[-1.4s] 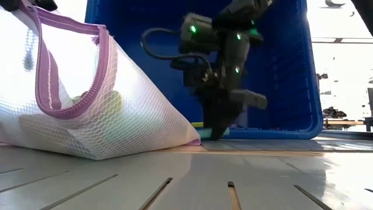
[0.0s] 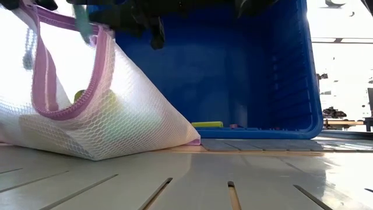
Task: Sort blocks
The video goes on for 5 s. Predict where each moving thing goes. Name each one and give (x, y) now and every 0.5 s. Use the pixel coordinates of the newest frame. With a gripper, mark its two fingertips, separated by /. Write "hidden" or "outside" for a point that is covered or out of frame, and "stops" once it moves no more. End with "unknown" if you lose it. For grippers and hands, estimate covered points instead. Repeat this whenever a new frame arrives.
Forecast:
white mesh bag with purple zipper: (82, 93) (82, 93) (82, 93) (82, 93) (82, 93) (81, 93) (79, 91) (77, 87) stops
teal block: (83, 22) (102, 56) (121, 89) (132, 110) hidden hidden hidden hidden hidden hidden hidden
robot's right gripper: (73, 13)/(87, 26) outside (127, 20)/(119, 29) (210, 179)/(155, 141) (159, 155)/(125, 139) (140, 151)/(111, 133) (86, 167)/(98, 145) (79, 127)/(96, 111) (98, 100)/(115, 90) (169, 27)/(177, 33) (167, 106)/(180, 111)

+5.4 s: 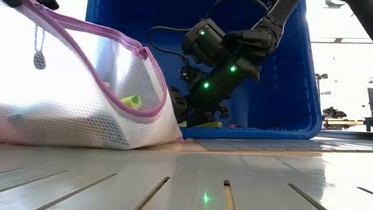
lime green block: (178, 123) (153, 82) (128, 41) (110, 30) (102, 65) (95, 100) (93, 107) stops
lime green block: (207, 124) (207, 124) (207, 124) (207, 124) (207, 124) (207, 124) (200, 112) (192, 97) (184, 82) (139, 5) (106, 27)
robot's right gripper: (170, 134)/(183, 135) (175, 129)/(179, 128) (131, 4)/(136, 11) (124, 34)/(131, 44) (103, 12)/(123, 40) (193, 91)/(203, 93) (211, 126)/(219, 127) (200, 135)/(207, 135) (201, 127)/(203, 127) (145, 19)/(150, 23) (101, 32)/(112, 39)

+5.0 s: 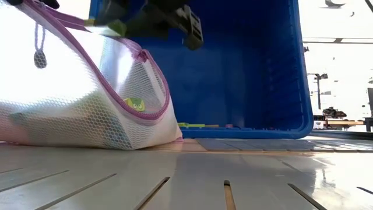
lime green block: (106, 27) (121, 104) hidden hidden hidden hidden hidden hidden hidden hidden hidden
lime green block: (181, 125) (181, 125) (181, 125) (181, 125) hidden hidden hidden (140, 2) (108, 44) (131, 103) (139, 104)
robot's right gripper: (101, 32)/(112, 39) (83, 38)/(109, 55) (160, 46)/(176, 49) (171, 109)/(184, 110) (174, 125)/(184, 127) (174, 135)/(182, 136) (162, 86)/(166, 87) (149, 15)/(156, 22) (108, 50)/(118, 56) (105, 33)/(135, 51) (179, 72)/(193, 70)

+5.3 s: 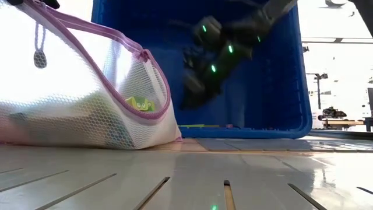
blue plastic bin: (197, 67) (195, 67) (193, 67) (192, 67) (192, 67) (192, 67) (192, 67) (192, 67) (192, 67) (189, 67) (188, 67)
lime green block: (93, 107) (93, 107) (93, 107) (93, 107) (93, 107) (93, 107) (99, 108) (104, 109) stops
pale orange block: (209, 126) (208, 126) (199, 126) (186, 119) (158, 33) (110, 29) hidden hidden hidden hidden hidden
pink block: (229, 126) (227, 126) (224, 126) (224, 126) (224, 126) (224, 126) (224, 126) (224, 126) (224, 126) (226, 126) (195, 99)
robot's right gripper: (175, 111)/(185, 111) (201, 135)/(211, 135) (196, 136)/(203, 137) (191, 131)/(194, 131) (170, 54)/(172, 58) (117, 29)/(124, 40) (92, 50)/(114, 66) (201, 75)/(216, 79) (218, 125)/(235, 129) (214, 138)/(229, 139) (206, 128)/(211, 127)

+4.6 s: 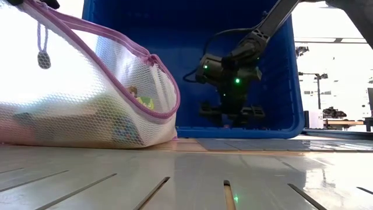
pink block: (226, 126) (187, 93) (149, 59) (108, 38) hidden hidden hidden hidden hidden hidden hidden
robot's right gripper: (216, 138)/(228, 139) (197, 117)/(202, 117) (140, 21)/(148, 27) (102, 48)/(112, 57) (88, 38)/(112, 56) (155, 25)/(172, 30) (206, 90)/(214, 85) (229, 126)/(239, 121) (249, 128)/(257, 123) (241, 130)/(251, 126) (246, 128)/(252, 126)

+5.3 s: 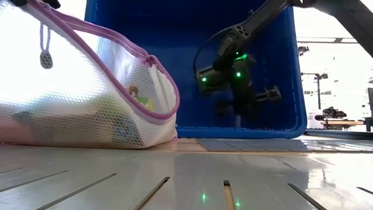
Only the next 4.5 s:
blue plastic bin: (191, 67) (191, 67) (191, 67) (194, 67) (195, 67) (191, 67) (179, 67) (179, 67) (187, 67) (191, 67)
robot's right gripper: (250, 126)/(251, 126) (256, 133)/(256, 133) (239, 121)/(239, 121) (260, 126)/(260, 126) (245, 127)/(245, 127) (249, 118)/(253, 117) (254, 138)/(262, 139) (231, 123)/(239, 122) (246, 130)/(254, 131) (250, 126)/(254, 126)

